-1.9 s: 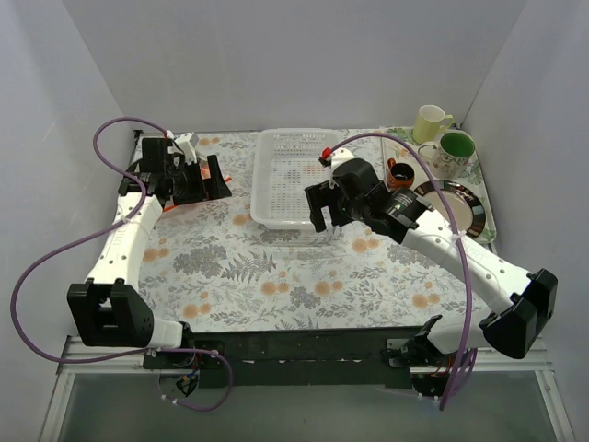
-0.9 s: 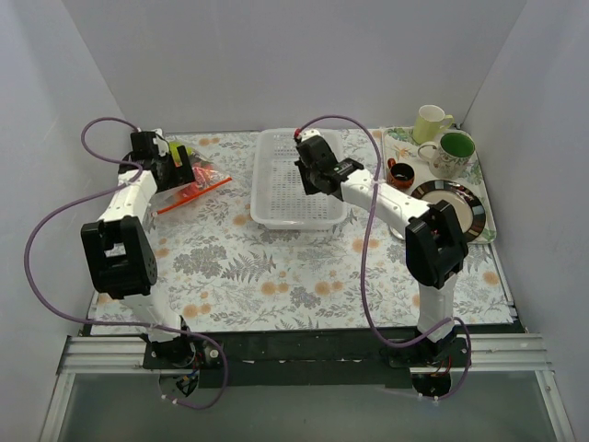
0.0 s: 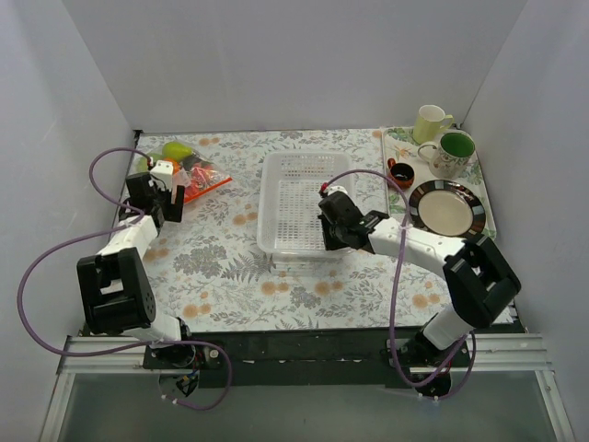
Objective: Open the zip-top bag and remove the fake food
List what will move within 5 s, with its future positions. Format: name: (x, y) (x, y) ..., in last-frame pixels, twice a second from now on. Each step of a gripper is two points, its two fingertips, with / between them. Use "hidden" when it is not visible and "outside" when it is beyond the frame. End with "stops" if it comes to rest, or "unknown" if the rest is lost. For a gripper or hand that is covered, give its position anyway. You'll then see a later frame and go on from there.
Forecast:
white plastic basket: (306, 204) (317, 225) (318, 225) (318, 225) (318, 234) (318, 240) stops
clear zip-top bag with red seal: (184, 176) (184, 176) (184, 176) (181, 173) (204, 191) (219, 221) (223, 232) (226, 241) (223, 242) (219, 243) (217, 247)
fake orange: (167, 169) (167, 169) (167, 169) (164, 164) (189, 180) (204, 209) (208, 223) (212, 234) stops
fake orange-pink peach: (185, 187) (185, 187) (185, 187) (184, 182) (200, 188) (209, 213) (214, 227) (218, 239) stops
fake pink-red peach: (202, 176) (202, 176) (202, 176) (199, 175) (223, 187) (234, 228) (242, 239) (248, 249) (247, 244) (247, 239) (244, 235)
fake green cabbage: (151, 166) (151, 166) (151, 166) (150, 161) (181, 198) (196, 224) (200, 236) (203, 246) (199, 249) (195, 253) (194, 258)
fake green cucumber: hidden hidden hidden hidden (194, 209) (196, 225) (200, 239) (204, 250) (203, 252) (201, 255) (202, 258)
fake dark purple fruit: (191, 162) (191, 162) (191, 162) (191, 161) (219, 196) (228, 243) (232, 252) (236, 260) (236, 259) stops
robot's left gripper: (146, 206)/(175, 209) (146, 202)/(171, 212) (153, 204)/(175, 212) (155, 200)/(157, 200) (168, 174)/(170, 174) (185, 195)/(187, 195) (195, 222)/(197, 223) (197, 225)/(198, 226) (197, 230)/(199, 231) (197, 233)/(198, 234) (192, 224)/(198, 228)
robot's right gripper: (328, 242)/(328, 242) (341, 266)/(341, 266) (329, 248)/(329, 248) (317, 241)/(317, 241) (315, 259)/(315, 259) (321, 267)/(321, 267) (234, 211)/(251, 188) (218, 253)/(224, 230) (220, 239)/(223, 229) (222, 229)/(230, 208) (216, 217)/(216, 217)

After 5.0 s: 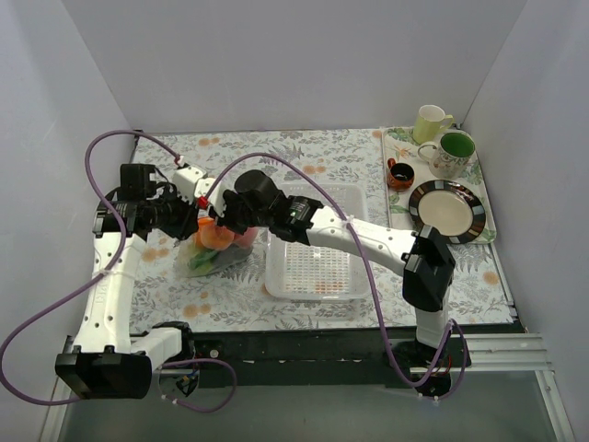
clear zip-top bag with red seal: (217, 247) (227, 231) (233, 224) (237, 223) (240, 224) (240, 224) (238, 223) (234, 230) (230, 236) (230, 241) (229, 243)
fake orange: (209, 233) (219, 221) (226, 213) (231, 211) (235, 210) (234, 210) (228, 210) (225, 217) (223, 226) (224, 232) (220, 235)
fake orange-pink peach: (217, 236) (233, 216) (241, 210) (244, 210) (249, 210) (248, 210) (239, 211) (240, 218) (242, 224) (243, 230) (241, 234)
fake pink-red peach: (244, 235) (255, 216) (260, 209) (261, 207) (264, 206) (264, 206) (263, 213) (262, 223) (261, 225) stops
fake green cabbage: (194, 259) (208, 250) (216, 240) (223, 238) (227, 239) (227, 239) (217, 236) (208, 243) (205, 249) (206, 254) (206, 254)
fake green cucumber: (202, 258) (219, 244) (228, 235) (233, 234) (238, 236) (239, 236) (225, 235) (220, 241) (221, 247) (224, 253) (224, 255)
fake dark purple fruit: (234, 255) (245, 238) (252, 230) (255, 228) (259, 229) (260, 229) (257, 232) (252, 240) (248, 245) (247, 248) (246, 251)
robot's left gripper: (191, 222)/(200, 228) (181, 208)/(208, 230) (196, 227)/(220, 254) (202, 214)/(228, 232) (216, 227)/(224, 238) (218, 224)/(225, 241) (215, 210)/(222, 229) (217, 217)/(218, 220) (210, 217)/(211, 221) (210, 226)/(212, 231) (210, 227)/(211, 232)
robot's right gripper: (215, 217)/(215, 217) (232, 199)/(232, 199) (244, 189)/(244, 189) (248, 194)/(248, 194) (251, 192)/(251, 192) (249, 193)/(249, 193) (237, 193)/(237, 193) (239, 201)/(239, 201) (246, 209)/(248, 204) (213, 221)/(214, 208) (212, 232)/(213, 222)

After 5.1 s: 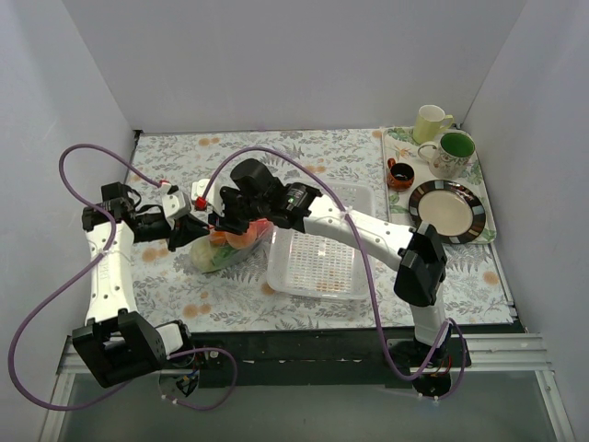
clear zip-top bag with red seal: (228, 243) (226, 239) (235, 233) (236, 240) (233, 243) (232, 248) stops
fake orange: (219, 236) (218, 231) (224, 221) (227, 230) (224, 233) (224, 238) stops
fake pink-red peach: (258, 228) (258, 228) (266, 224) (268, 236) (266, 240) (263, 245) stops
fake green cabbage: (206, 254) (203, 250) (208, 241) (208, 252) (203, 254) stops
fake green cucumber: (224, 255) (219, 251) (223, 243) (220, 253) (217, 256) stops
fake dark purple fruit: (246, 251) (244, 250) (250, 245) (253, 256) (250, 259) (248, 263) stops
robot's left gripper: (209, 226)/(210, 231) (206, 220)/(210, 231) (209, 205)/(219, 235) (211, 202)/(219, 231) (212, 205)/(218, 228) (219, 218)/(220, 219) stops
robot's right gripper: (214, 230)/(215, 220) (214, 225)/(214, 225) (228, 211)/(228, 211) (225, 217)/(225, 217) (222, 217)/(222, 217) (221, 221)/(221, 221) (217, 218)/(218, 212) (208, 213)/(208, 210) (208, 217)/(208, 211) (207, 220)/(207, 214) (207, 227)/(207, 219)

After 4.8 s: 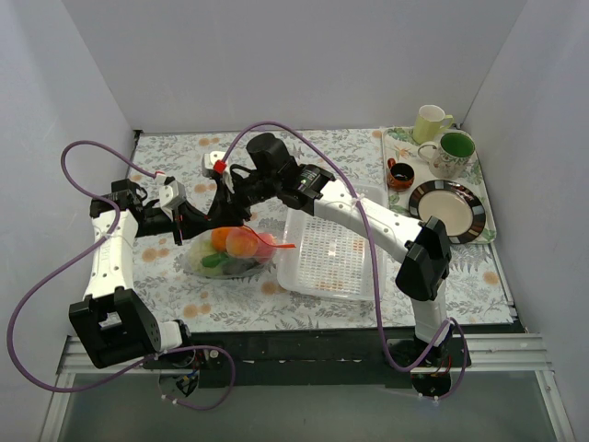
clear zip-top bag with red seal: (232, 248) (232, 248) (232, 248) (231, 248) (231, 249) (229, 248) (228, 247) (224, 239) (211, 223) (206, 223) (212, 236)
fake orange: (223, 238) (223, 238) (222, 239) (221, 239) (221, 238) (220, 237) (219, 236) (216, 228) (201, 214) (195, 215) (209, 228)
fake orange-pink peach: (242, 242) (242, 242) (242, 242) (242, 242) (242, 242) (241, 241) (240, 241) (236, 232) (219, 216) (215, 215) (224, 231)
fake pink-red peach: (263, 245) (263, 245) (263, 245) (262, 246) (261, 246) (261, 247) (260, 247) (256, 241) (241, 226) (233, 217) (236, 217)
fake green cabbage: (203, 259) (203, 259) (203, 259) (202, 259) (201, 259) (200, 257) (198, 256) (194, 251) (180, 236) (178, 237) (190, 254)
fake green pear: (213, 269) (213, 269) (212, 269) (211, 269) (210, 269) (208, 268) (206, 267) (202, 261) (187, 246) (186, 247) (204, 256)
fake green cucumber: (215, 260) (215, 260) (215, 260) (215, 260) (214, 259) (213, 258) (211, 257) (207, 250) (191, 235) (191, 237) (203, 250)
fake dark purple fruit: (248, 263) (248, 263) (247, 264) (246, 264) (246, 264) (245, 265) (244, 266) (240, 260) (226, 246) (218, 241) hidden
robot's left gripper: (219, 222)/(219, 223) (218, 222)/(219, 224) (218, 222)/(218, 224) (218, 222)/(218, 224) (218, 222)/(218, 224) (218, 222)/(218, 223) (218, 223)/(219, 224) (212, 202)/(213, 204) (182, 174)/(183, 175) (187, 191)/(188, 193) (203, 222)/(209, 234)
robot's right gripper: (207, 227)/(207, 218) (208, 228)/(207, 218) (212, 237)/(212, 213) (218, 219)/(219, 197) (219, 221)/(218, 209) (216, 221)/(216, 218) (221, 224)/(221, 222) (240, 218)/(241, 216) (257, 215)/(257, 214) (258, 215)/(262, 205) (244, 230)/(251, 218)

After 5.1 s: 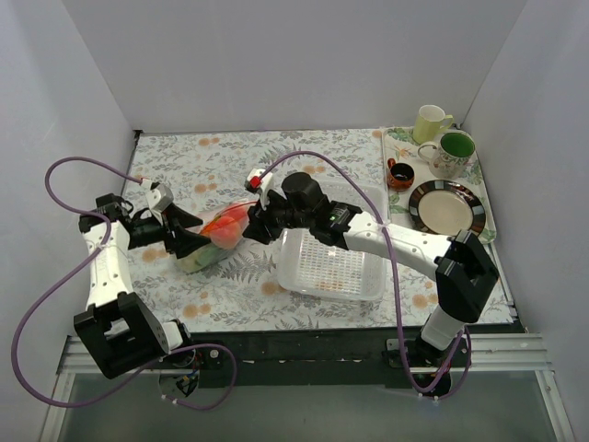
clear zip-top bag with red seal: (214, 237) (212, 238) (212, 239) (215, 246) (218, 246) (218, 247) (218, 249) (218, 252) (221, 256) (224, 258) (227, 261)
fake orange: (212, 229) (201, 228) (202, 229) (210, 233) (212, 235) (214, 236) (213, 236) (212, 236) (212, 238) (216, 242) (219, 246)
fake orange-pink peach: (225, 233) (225, 234) (227, 237) (234, 247) (236, 250) (237, 252) (238, 257) (238, 267) (241, 273) (249, 279) (249, 278)
fake pink-red peach: (237, 217) (237, 216) (237, 219) (241, 226) (244, 228) (246, 229) (245, 231) (246, 236) (254, 240) (256, 241) (258, 242)
fake green pear: (206, 256) (206, 256) (207, 250) (213, 226) (213, 226) (213, 226) (213, 226) (212, 226) (211, 226) (211, 228) (215, 234)
fake green cucumber: (204, 251) (201, 249) (201, 252) (204, 266) (204, 266) (205, 268) (205, 268) (205, 270) (204, 271) (206, 274) (211, 278)
robot's left gripper: (203, 221)/(211, 238) (185, 183)/(201, 203) (181, 232)/(200, 238) (186, 235)/(204, 244) (187, 229)/(204, 237) (188, 230)/(205, 239) (189, 231)/(206, 239) (190, 232)/(206, 241) (185, 230)/(204, 240) (168, 241)/(189, 243) (197, 244)/(204, 245)
robot's right gripper: (243, 232)/(249, 222) (243, 229)/(249, 219) (235, 221)/(241, 212) (244, 235)/(250, 226) (257, 244)/(266, 232) (252, 244)/(260, 233) (246, 252)/(258, 236) (228, 275)/(245, 251) (230, 276)/(250, 254) (239, 278)/(258, 257) (240, 284)/(258, 263)

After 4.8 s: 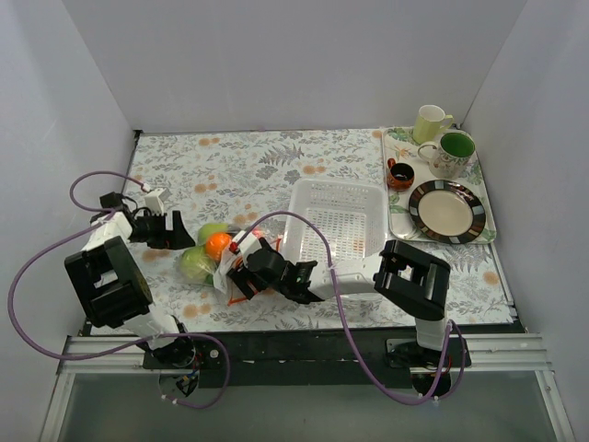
clear zip-top bag with red seal: (226, 261) (227, 262) (218, 257) (214, 250) (212, 242) (210, 238) (209, 238) (209, 241) (210, 244) (209, 245) (216, 244)
fake orange: (219, 246) (219, 245) (219, 259) (225, 263) (228, 248) (228, 237) (229, 233) (231, 238) (235, 245) (238, 228) hidden
fake orange-pink peach: (250, 280) (246, 274) (263, 249) hidden (343, 235) hidden hidden hidden (346, 237) (346, 239) (344, 244)
fake pink-red peach: (258, 242) (258, 243) (246, 240) (242, 236) (240, 226) (238, 217) (237, 213) hidden (244, 227) hidden (245, 230)
fake green cabbage: (196, 263) (198, 265) (188, 252) (183, 246) (185, 248) (189, 253) (192, 255) (194, 256) stops
fake green pear: (214, 233) (217, 235) (209, 223) (202, 219) (199, 222) (197, 224) (196, 226) (197, 227) (199, 228) stops
fake green cucumber: (211, 278) (213, 279) (201, 267) (197, 261) (203, 256) (210, 254) (214, 253) (215, 253) hidden hidden hidden
fake dark purple fruit: (235, 233) (237, 235) (227, 228) (222, 224) (219, 223) (216, 222) (214, 221) (216, 221) (219, 223) stops
robot's left gripper: (177, 242)/(196, 243) (200, 241)/(201, 241) (185, 217)/(186, 217) (186, 228)/(187, 228) (182, 227)/(183, 228) (180, 235)/(181, 235) (180, 240)/(182, 241) stops
robot's right gripper: (239, 281)/(257, 261) (239, 286)/(257, 265) (246, 266)/(267, 243) (317, 227)/(346, 217) (288, 235)/(317, 218) (247, 246)/(270, 225) (237, 224)/(262, 205) (221, 238)/(242, 217) (233, 268)/(250, 248) (233, 249)/(251, 229) (322, 222)/(347, 212)

